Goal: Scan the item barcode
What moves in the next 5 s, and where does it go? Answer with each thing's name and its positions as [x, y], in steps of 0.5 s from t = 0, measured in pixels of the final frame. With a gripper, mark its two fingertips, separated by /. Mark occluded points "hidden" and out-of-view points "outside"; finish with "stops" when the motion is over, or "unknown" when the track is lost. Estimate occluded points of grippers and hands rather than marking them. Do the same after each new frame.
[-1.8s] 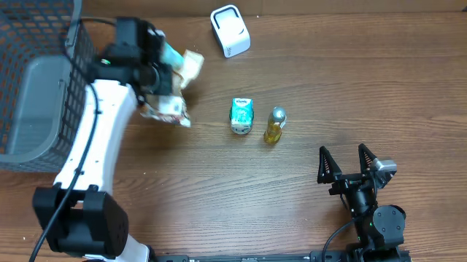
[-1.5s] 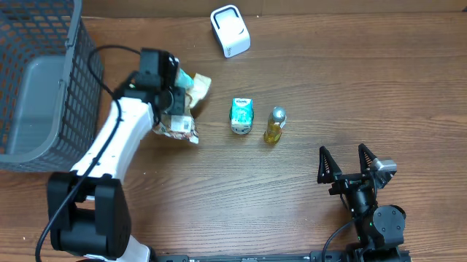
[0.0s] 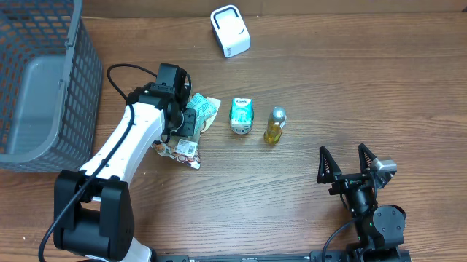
flat teal packet: [196, 112] [196, 113] [196, 114] [196, 116] [200, 119] [208, 123] [216, 127] stops
robot's left gripper: [179, 127]/[185, 128] [178, 145]/[184, 146] [176, 123]/[188, 123] [178, 104]/[195, 106] [193, 119]/[194, 119] [200, 119]/[201, 119] [200, 130]/[213, 129] [215, 130]/[219, 131] [206, 140]/[218, 141] [182, 109]/[197, 108] [140, 107]/[175, 100]

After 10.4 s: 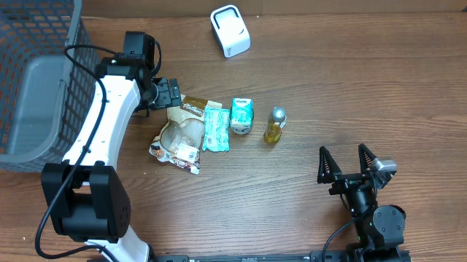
robot's right gripper: [325, 149]/[359, 146] [337, 144]/[376, 144] [320, 151]/[356, 145] [336, 142]/[375, 139] [334, 99]/[377, 103] [301, 104]/[331, 111] [270, 105]/[305, 111] [268, 112]/[300, 121] [271, 113]/[296, 121] [272, 115]/[294, 122] [276, 117]/[290, 121]

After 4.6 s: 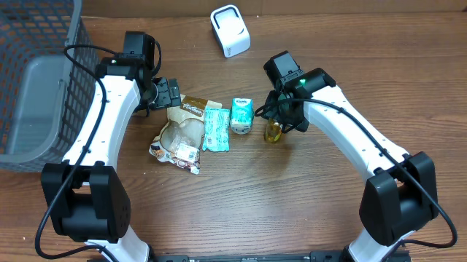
yellow liquid bottle: [275, 125] [277, 127] [287, 127] [297, 128] [304, 131] [287, 141] [307, 128] [304, 131] [302, 133] stops
robot's right gripper: [272, 115]/[294, 122] [276, 117]/[289, 121] [280, 120]/[289, 122] [293, 118]/[302, 120] [309, 120]/[317, 121] [293, 129]/[298, 129] [312, 118]/[321, 120] [302, 123]/[312, 125] [305, 126]/[314, 128] [305, 126]/[315, 128] [298, 125]/[320, 130]

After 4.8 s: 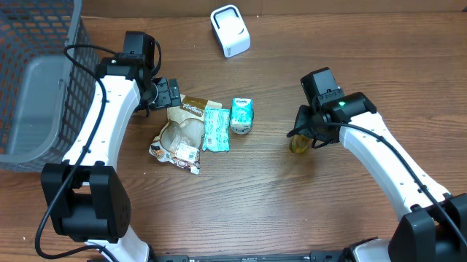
yellow liquid bottle: [303, 136] [303, 136] [303, 137] [304, 137] [302, 137] [298, 135] [293, 134] [292, 134] [291, 134] [288, 133] [283, 132]
robot's right gripper: [301, 127]/[318, 131] [299, 106]/[324, 113] [326, 100]/[349, 107] [341, 143]/[345, 145] [313, 145]/[316, 147] [299, 151]/[302, 152] [320, 113]/[331, 114] [301, 127]/[318, 107] [297, 138]/[306, 119] [296, 133]/[300, 124] [285, 136]/[292, 118]

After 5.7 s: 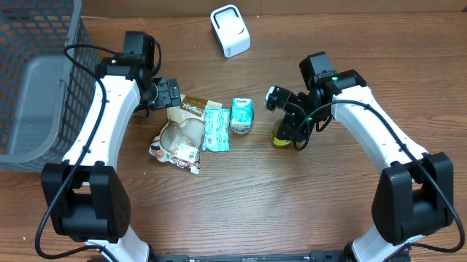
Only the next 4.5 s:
yellow liquid bottle: [283, 131] [287, 123] [296, 119] [297, 116] [298, 116] [298, 117] [298, 117] [299, 117] [301, 113] [295, 119]
robot's right gripper: [280, 136]/[286, 121] [286, 124]/[293, 115] [292, 115]/[305, 111] [285, 102]/[319, 93] [290, 110]/[310, 105] [294, 111]/[311, 108] [294, 113]/[312, 109] [298, 117]/[310, 115] [309, 106]/[318, 109] [306, 116]/[311, 119]

